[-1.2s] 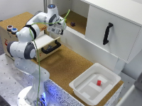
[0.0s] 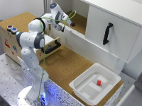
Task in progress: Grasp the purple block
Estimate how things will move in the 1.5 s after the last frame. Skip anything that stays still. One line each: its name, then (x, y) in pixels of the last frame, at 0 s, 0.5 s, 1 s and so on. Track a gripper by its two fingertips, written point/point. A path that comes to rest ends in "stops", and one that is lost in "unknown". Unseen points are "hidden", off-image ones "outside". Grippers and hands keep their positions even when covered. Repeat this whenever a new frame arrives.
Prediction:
gripper: (68, 24)/(63, 21) (73, 22)/(67, 19) (73, 22)/(68, 19) (74, 23)/(69, 20)

